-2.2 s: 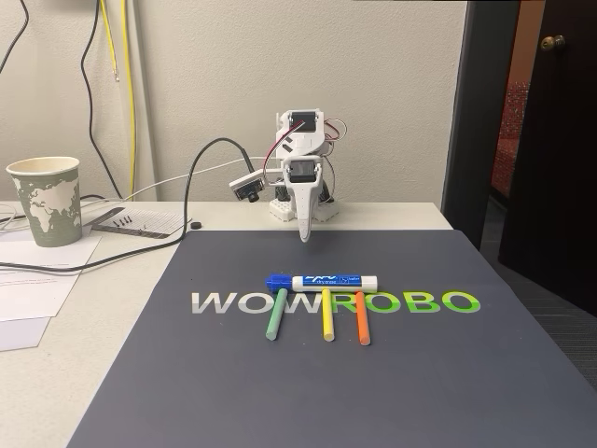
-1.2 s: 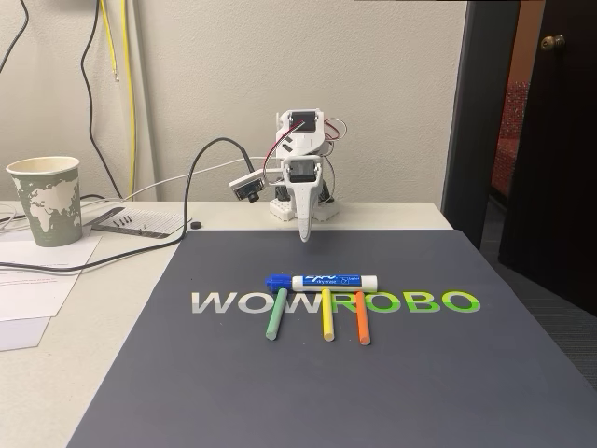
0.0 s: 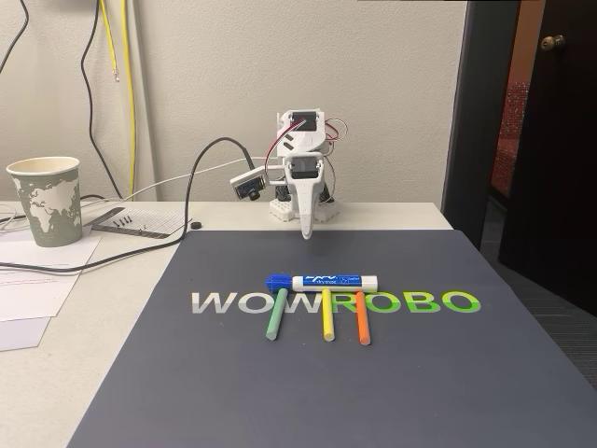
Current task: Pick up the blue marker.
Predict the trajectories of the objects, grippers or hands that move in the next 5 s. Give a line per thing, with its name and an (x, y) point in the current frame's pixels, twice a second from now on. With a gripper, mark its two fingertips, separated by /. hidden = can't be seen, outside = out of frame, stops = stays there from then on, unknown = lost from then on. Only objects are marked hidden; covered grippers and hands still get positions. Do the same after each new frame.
gripper: (306, 238)/(306, 238) (306, 215)/(306, 215) (316, 215)/(316, 215) (322, 234)/(322, 234) (327, 250)/(327, 250) (323, 258)/(323, 258) (318, 261)/(318, 261) (316, 256)/(316, 256) (316, 259)/(316, 259) (316, 266)/(314, 268) (316, 266)/(314, 267)

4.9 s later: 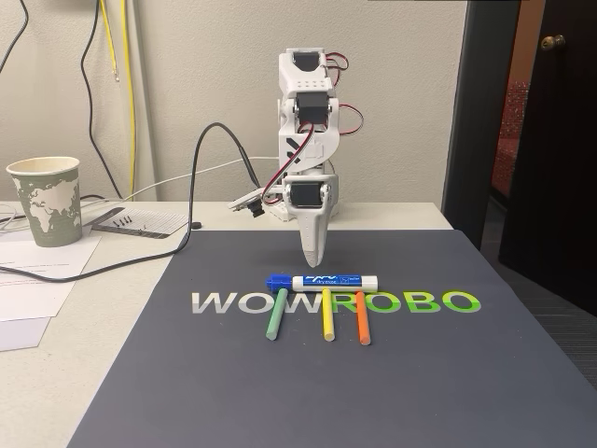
blue marker: (322, 283) (322, 283) (322, 283) (322, 281) (322, 283) (322, 283) (322, 283) (322, 282) (321, 277) (320, 265) (319, 245)
gripper: (316, 266)/(314, 267) (318, 267)/(317, 268) (319, 268)/(317, 274) (319, 273)/(316, 284) (320, 276)/(317, 288) (320, 277)/(317, 292) (320, 283)/(317, 298) (321, 284)/(318, 294) (321, 284)/(320, 289) (320, 284)/(318, 289) (316, 252)/(314, 254)

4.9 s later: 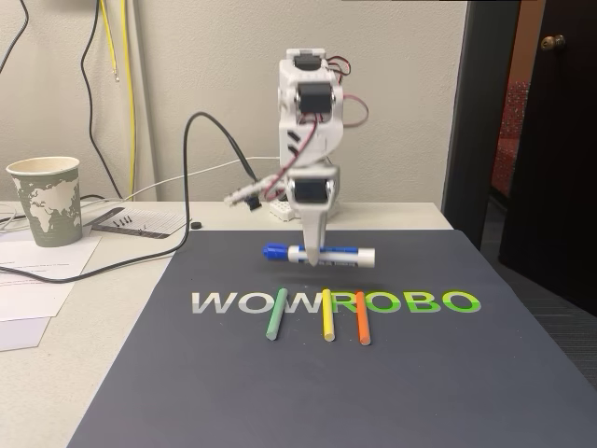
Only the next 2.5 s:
blue marker: (319, 255) (318, 207) (313, 156) (313, 148) (313, 155) (311, 159)
gripper: (317, 261)/(315, 264) (315, 216)/(314, 216) (310, 168)/(309, 164) (311, 156)/(310, 150) (310, 171)/(309, 165) (308, 171)/(307, 166)

